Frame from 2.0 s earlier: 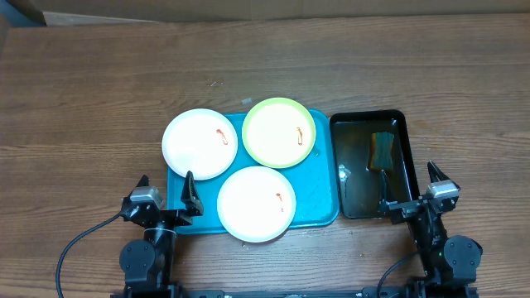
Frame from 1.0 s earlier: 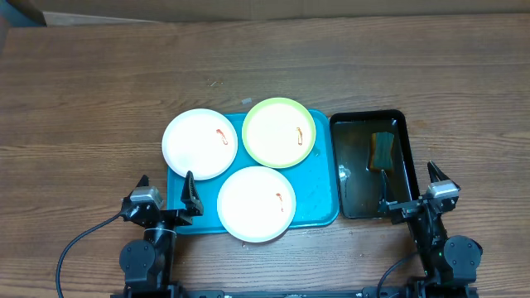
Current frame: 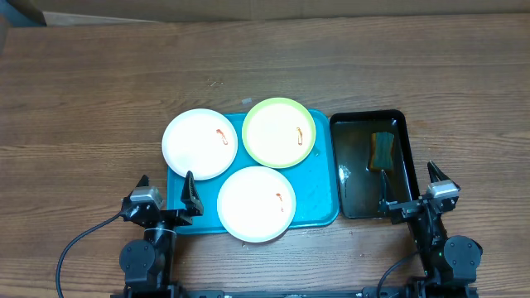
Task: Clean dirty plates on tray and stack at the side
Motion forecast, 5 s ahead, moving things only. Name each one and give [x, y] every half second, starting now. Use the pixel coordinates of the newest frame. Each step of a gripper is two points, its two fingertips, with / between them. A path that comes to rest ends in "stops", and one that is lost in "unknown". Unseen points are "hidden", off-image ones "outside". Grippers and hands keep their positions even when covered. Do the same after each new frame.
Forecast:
robot's left gripper: [148, 177]/[189, 173] [148, 177]/[189, 173] [148, 177]/[189, 173] [148, 177]/[189, 173] [147, 177]/[188, 173] [141, 176]/[183, 170] [136, 156]/[180, 150] [164, 96]/[196, 86] [229, 111]/[255, 110] [237, 116]/[259, 116] [236, 117]/[258, 118]
robot's right gripper: [384, 171]/[428, 163] [383, 171]/[428, 163] [384, 171]/[428, 163] [390, 169]/[434, 165] [415, 126]/[465, 130] [391, 128]/[425, 137] [390, 124]/[423, 134] [392, 124]/[424, 135] [384, 136]/[413, 146] [375, 150]/[402, 159] [373, 154]/[399, 163]

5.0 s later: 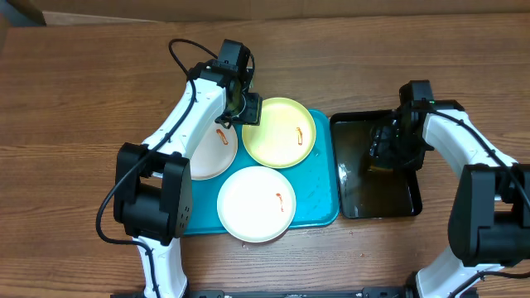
robot's left gripper: [236, 117]/[258, 118] [238, 122]/[255, 123] [240, 122]/[254, 123] [240, 123]/[254, 123] [239, 122]/[255, 123] [239, 123]/[255, 123] [245, 123]/[249, 123] [245, 123]/[250, 123] [247, 123]/[247, 123] [247, 123]/[247, 123] [247, 128]/[247, 128]
robot's right gripper: [373, 154]/[399, 163] [372, 156]/[396, 163] [382, 164]/[382, 165] [370, 145]/[395, 153] [369, 145]/[396, 153] [378, 154]/[382, 155] [377, 152]/[385, 155] [378, 152]/[384, 154] [384, 155]/[384, 155] [384, 146]/[384, 146] [379, 144]/[379, 144]

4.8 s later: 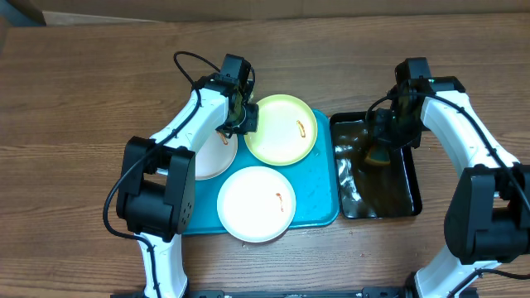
green and yellow sponge: [379, 149] hidden hidden [310, 123] [307, 132] [303, 135] [303, 126] [311, 131] [337, 141] [362, 151] [378, 158]
robot's right gripper: [380, 143]/[380, 143] [380, 146]/[380, 146] [347, 94]/[347, 94] [311, 115]/[311, 115] [309, 127]/[309, 127] [295, 132]/[295, 132] [306, 122]/[306, 122] [304, 124]/[304, 124] [374, 121]/[374, 121] [377, 150]/[378, 150] [366, 157]/[395, 161]

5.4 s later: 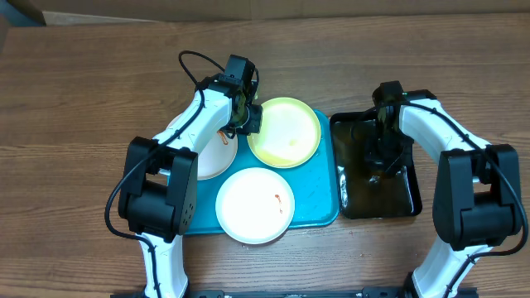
yellow-green plate: [284, 132] [284, 132] [284, 132] [284, 132] [284, 132] [284, 132] [286, 132] [284, 124] [283, 112] [302, 95] [338, 100]
robot's left gripper: [250, 128]/[250, 128] [249, 128]/[250, 128] [248, 128]/[251, 128] [247, 128]/[252, 128] [245, 127]/[254, 128] [246, 127]/[254, 128] [251, 127]/[252, 127] [250, 116]/[250, 116] [249, 105]/[249, 105] [260, 73]/[260, 73] [318, 90]/[318, 90]
robot's right gripper: [376, 169]/[384, 171] [368, 157]/[390, 161] [366, 144]/[389, 149] [364, 116]/[396, 123] [412, 98]/[449, 116] [430, 99]/[467, 120] stops

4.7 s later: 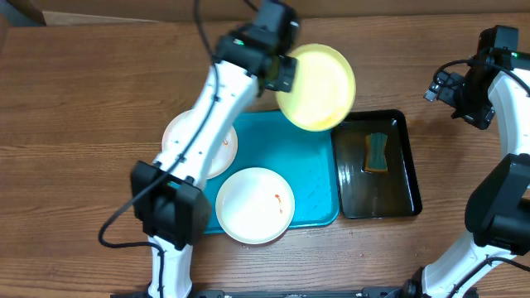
yellow-green plate: [316, 87] [353, 109] [365, 111] [361, 116] [265, 87] [120, 86] [101, 107] [111, 124] stops
robot's left gripper: [283, 78]/[283, 78] [340, 99]/[340, 99] [344, 94]/[344, 94] [345, 95]/[345, 95] [227, 72]/[228, 72] [67, 100]/[67, 100] [78, 137]/[81, 133] [83, 116]/[105, 98] [174, 138]/[203, 132] [201, 186]/[223, 182] [213, 203]/[225, 201]

